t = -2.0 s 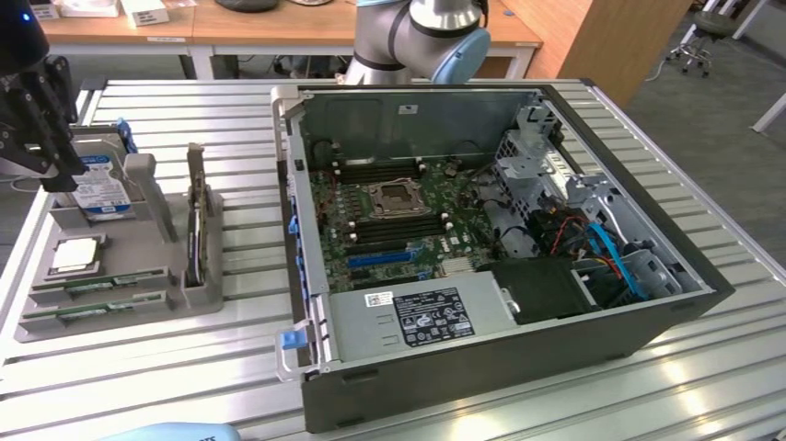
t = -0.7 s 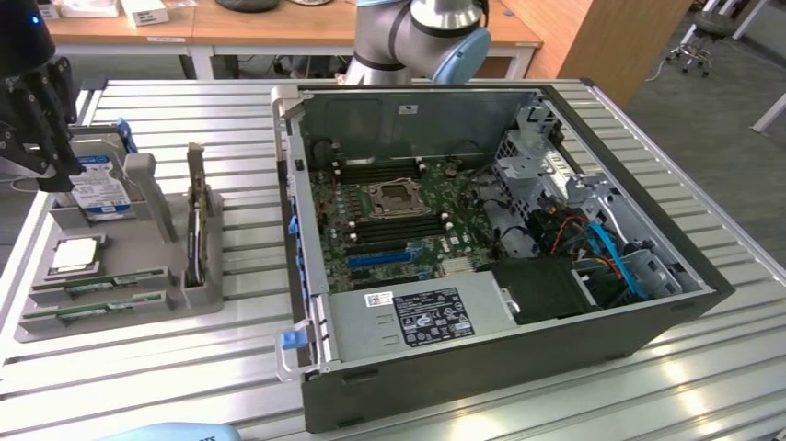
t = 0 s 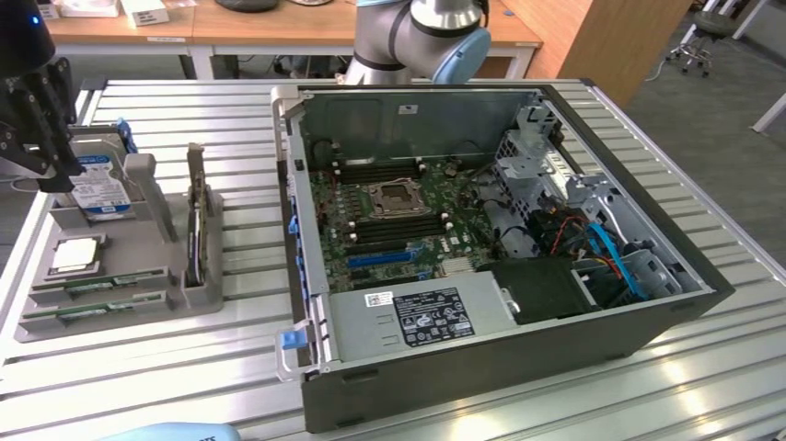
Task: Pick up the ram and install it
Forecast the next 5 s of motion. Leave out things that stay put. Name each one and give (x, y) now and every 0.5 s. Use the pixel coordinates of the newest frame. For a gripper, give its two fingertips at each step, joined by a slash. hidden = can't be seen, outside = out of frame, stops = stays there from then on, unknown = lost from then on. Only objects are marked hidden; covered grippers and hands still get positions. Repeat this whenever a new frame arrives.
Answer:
black two-finger gripper: (57, 191)/(72, 173) (57, 192)/(72, 173) (56, 194)/(72, 175) (54, 197)/(71, 179) (53, 200)/(69, 182) (51, 204)/(68, 185) (51, 207)/(68, 189) (54, 211)/(70, 192) (56, 212)/(71, 194) stops

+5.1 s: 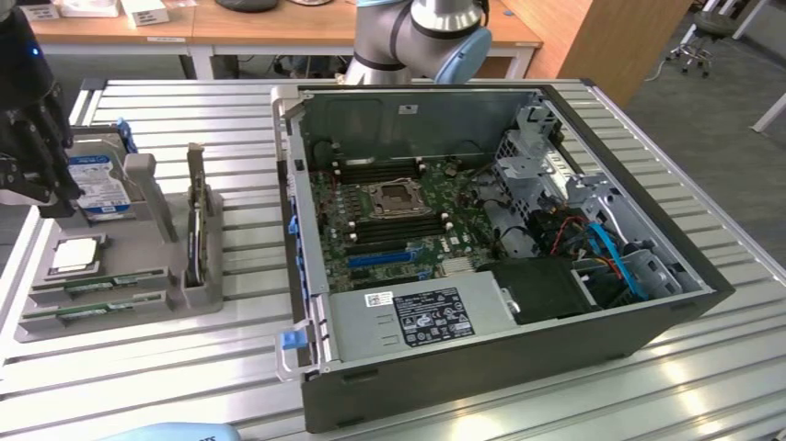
black two-finger gripper: (58, 217)/(72, 198) (60, 221)/(74, 202) (63, 225)/(76, 206) (66, 229)/(78, 210) (68, 232)/(79, 213) (70, 235)/(80, 216) (73, 239)/(82, 221) (76, 244)/(85, 225) (77, 248)/(86, 229) stops

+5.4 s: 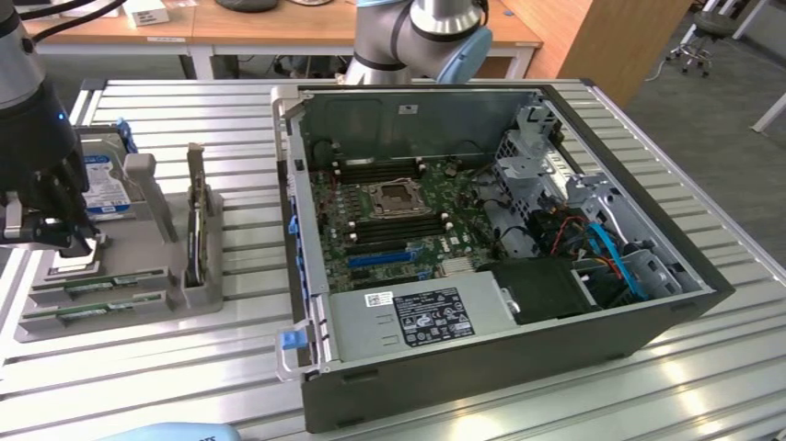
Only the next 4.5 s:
black two-finger gripper: (76, 256)/(85, 236) (77, 258)/(86, 238) (78, 259)/(86, 240) (79, 261)/(87, 241) (81, 264)/(89, 245) (82, 267)/(89, 248) (81, 269)/(88, 250) (81, 272)/(89, 252) stops

